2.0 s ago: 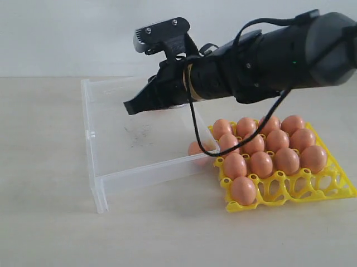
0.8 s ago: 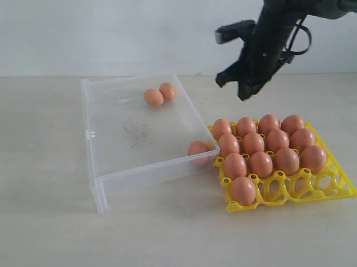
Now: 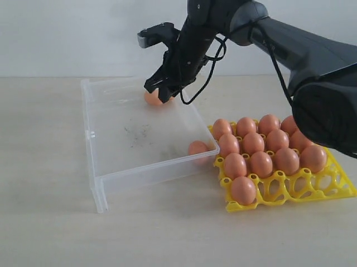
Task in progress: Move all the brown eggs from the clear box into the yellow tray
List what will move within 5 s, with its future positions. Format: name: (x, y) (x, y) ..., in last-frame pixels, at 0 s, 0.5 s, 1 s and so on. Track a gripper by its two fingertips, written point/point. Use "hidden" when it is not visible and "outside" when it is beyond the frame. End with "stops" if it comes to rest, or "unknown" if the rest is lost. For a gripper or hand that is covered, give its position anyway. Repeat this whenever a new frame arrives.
brown egg: (167, 91) (167, 91) (163, 106) hidden (138, 129) (147, 129) (164, 133) (174, 137) (184, 121) (221, 107) (262, 150)
brown egg: (153, 97) (153, 97) (147, 112) (127, 133) (98, 143) (118, 145) (157, 150) (184, 151) (188, 153) stops
brown egg: (199, 152) (199, 152) (186, 188) (158, 217) (160, 214) (160, 214) (162, 214) (170, 216) stops
clear plastic box: (143, 135) (143, 135) (128, 157) (105, 171) (105, 171) (105, 171) (110, 170) (129, 165) (132, 164) stops
robot's right gripper: (161, 96)/(171, 90) (156, 87)/(156, 87) (157, 195)/(157, 195) (126, 177)/(126, 177) (117, 124)/(142, 114) (114, 130)/(138, 124) (147, 124)/(170, 119) (165, 137)/(186, 133) (162, 121)/(179, 114) (168, 105)/(189, 96) (276, 160)/(300, 161)

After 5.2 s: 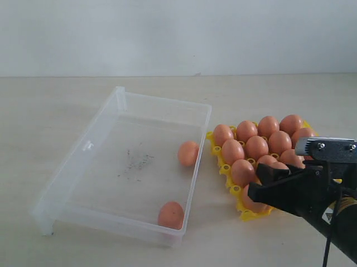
brown egg: (278, 174) (279, 171) (280, 189) stops
brown egg: (189, 154) (189, 154) (189, 154) (189, 154) (188, 153) (185, 152) (182, 151) (184, 145) (185, 140) (197, 139) (255, 155)
brown egg: (171, 216) (171, 216) (171, 216) (171, 216) (173, 217) (180, 218) (188, 219) (199, 218) (211, 217) (220, 216) (220, 216)
clear plastic box: (132, 164) (132, 164) (132, 164) (132, 164) (133, 165) (138, 168) (142, 171) (149, 173) (156, 174) (161, 175) (161, 175)
robot's right gripper: (260, 169)/(283, 170) (262, 166)/(286, 167) (251, 150)/(284, 152) (225, 146)/(226, 145) (162, 140)/(177, 138) (165, 145)/(192, 146) (172, 150)/(198, 153) (178, 143)/(203, 146) (177, 134)/(196, 137) (173, 123)/(192, 122) (279, 146)/(302, 146)

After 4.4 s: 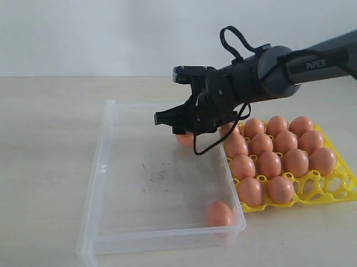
brown egg: (186, 136) (243, 152) (301, 168) hidden hidden (306, 182) hidden (307, 179) stops
robot's right gripper: (175, 131)/(193, 130) (245, 129)/(266, 128) (313, 153)/(338, 159) (299, 172)/(324, 178) (285, 164)/(327, 175) (290, 119)/(296, 120) (321, 183)/(321, 183) (301, 192)/(301, 192) (250, 140)/(251, 140) (231, 200)/(247, 198) (191, 192)/(212, 192)

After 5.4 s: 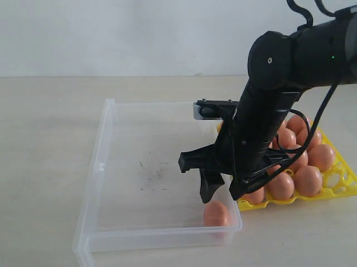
brown egg: (280, 186) (280, 186) (280, 186) (282, 185) (282, 185) (282, 185) (282, 185) (282, 185) (282, 185) (281, 183) (274, 177)
brown egg: (308, 181) (308, 181) (308, 181) (310, 180) (310, 180) hidden (310, 180) (310, 180) (310, 180) (308, 178) (299, 172)
brown egg: (217, 216) (208, 215) (218, 212) (219, 215) hidden (240, 137) (351, 159) (352, 161) hidden (346, 167) (331, 165)
clear plastic box: (159, 175) (152, 172) (160, 172) (164, 175) (164, 175) stops
yellow egg tray: (282, 163) (282, 163) (282, 163) (283, 162) (283, 162) (283, 162) (283, 162) (283, 162) (283, 162) (282, 160) (279, 155)
robot's right gripper: (203, 203)/(232, 199) (175, 190)/(196, 184) (200, 211)/(224, 199) (206, 225)/(231, 215) (176, 168)/(196, 159) (224, 147)/(247, 141) (339, 167)/outside (331, 160)/outside (346, 169)/outside (327, 171)/(355, 175) (311, 171)/(341, 171)

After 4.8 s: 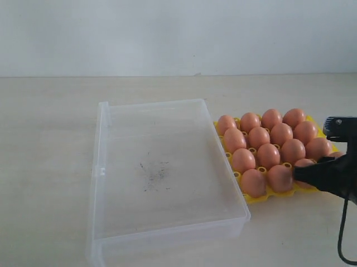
brown egg: (280, 179) (266, 174) (269, 174) stops
brown egg: (306, 173) (289, 170) (296, 170) stops
brown egg: (336, 164) (324, 166) (323, 169) hidden (323, 168) stops
robot's right gripper: (324, 172)/(352, 174) (304, 170)/(349, 170) (308, 141)/(309, 141) (267, 179)/(267, 179) (287, 167)/(287, 167) outside outside outside outside stops

